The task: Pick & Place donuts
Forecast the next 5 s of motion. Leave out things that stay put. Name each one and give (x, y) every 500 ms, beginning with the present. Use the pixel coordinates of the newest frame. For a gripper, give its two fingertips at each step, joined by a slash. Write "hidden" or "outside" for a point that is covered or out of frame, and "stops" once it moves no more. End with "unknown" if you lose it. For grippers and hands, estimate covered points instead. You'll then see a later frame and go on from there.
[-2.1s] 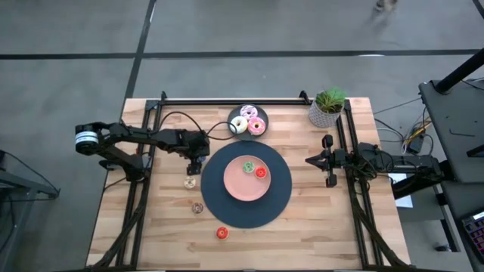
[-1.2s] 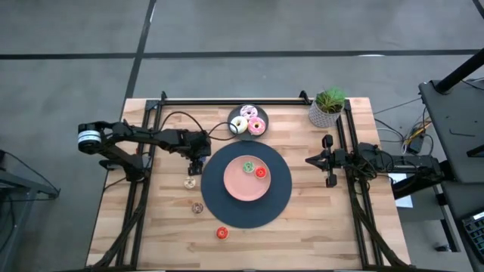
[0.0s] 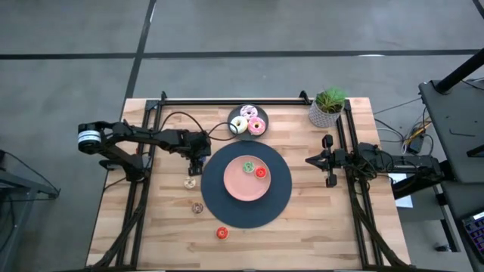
small blue donut: (200, 159) (207, 154) (216, 150) (228, 154) (234, 162) (236, 165) (237, 167) stops
robot's left gripper: (204, 154)/(205, 162) (205, 151)/(205, 159) (217, 144)/(217, 153) (230, 147)/(230, 156) (236, 158)/(236, 167) (240, 164)/(239, 172) stops

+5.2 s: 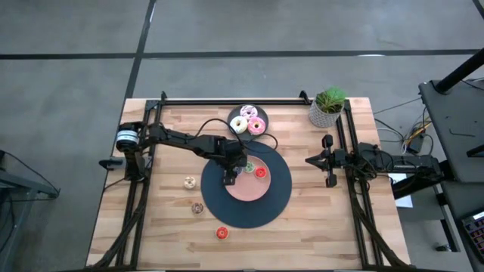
robot's left gripper: (240, 163)/(239, 173) (238, 159)/(237, 170) (236, 156)/(235, 168) (226, 165)/(226, 177) (199, 177)/(196, 188) (191, 178)/(190, 189) (189, 174)/(195, 182) (185, 177)/(194, 180) (188, 179)/(197, 183) stops

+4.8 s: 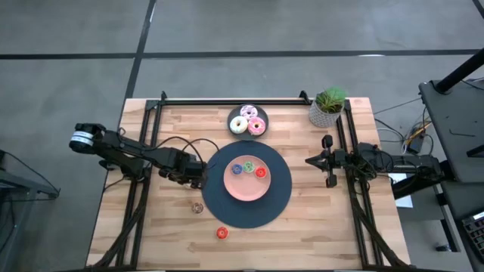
small white donut with drizzle: (190, 182) (190, 182) (190, 182) (190, 182) (190, 182) (190, 182) (190, 182) (199, 179) (217, 174) (227, 172) (232, 173)
robot's left gripper: (187, 181)/(198, 184) (186, 181)/(197, 185) (188, 181)/(198, 186) (188, 181)/(198, 186) (188, 181)/(197, 186) (188, 181)/(197, 186) (189, 182)/(197, 185) (197, 180)/(205, 185) (216, 171)/(222, 177) (229, 172)/(233, 179) (229, 176)/(233, 183)

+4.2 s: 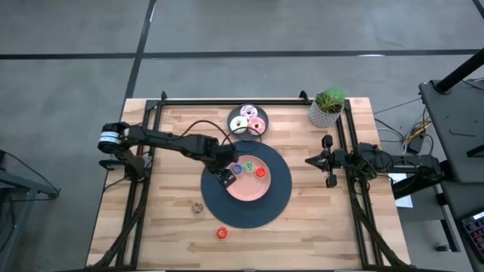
small white donut with drizzle: (225, 172) (229, 173) (234, 173) (241, 174) (248, 176) stops
robot's left gripper: (223, 170)/(229, 177) (229, 173)/(233, 180) (230, 176)/(234, 183) (240, 174)/(243, 181) (247, 175)/(251, 183) (245, 175)/(248, 183) (245, 174)/(248, 183) stops

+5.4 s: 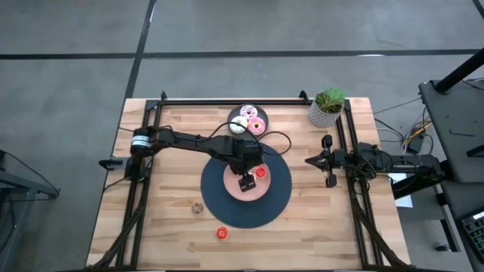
robot's left gripper: (247, 169)/(250, 180) (241, 175)/(244, 186) (230, 184)/(231, 197) (204, 193)/(202, 206) (193, 200)/(189, 213) (199, 203)/(195, 216) (203, 205)/(199, 218) stops

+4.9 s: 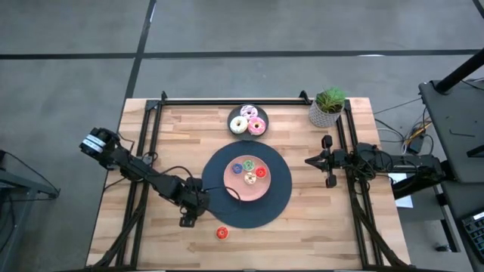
small brown donut: hidden hidden hidden hidden (222, 192) (228, 188) (236, 184) stops
robot's left gripper: (203, 204)/(200, 216) (203, 204)/(201, 216) (202, 205)/(201, 214) (204, 202)/(203, 211) (221, 189)/(220, 198) (234, 178)/(233, 187) (240, 179)/(239, 188) (243, 177)/(243, 186) (239, 179)/(239, 187) stops

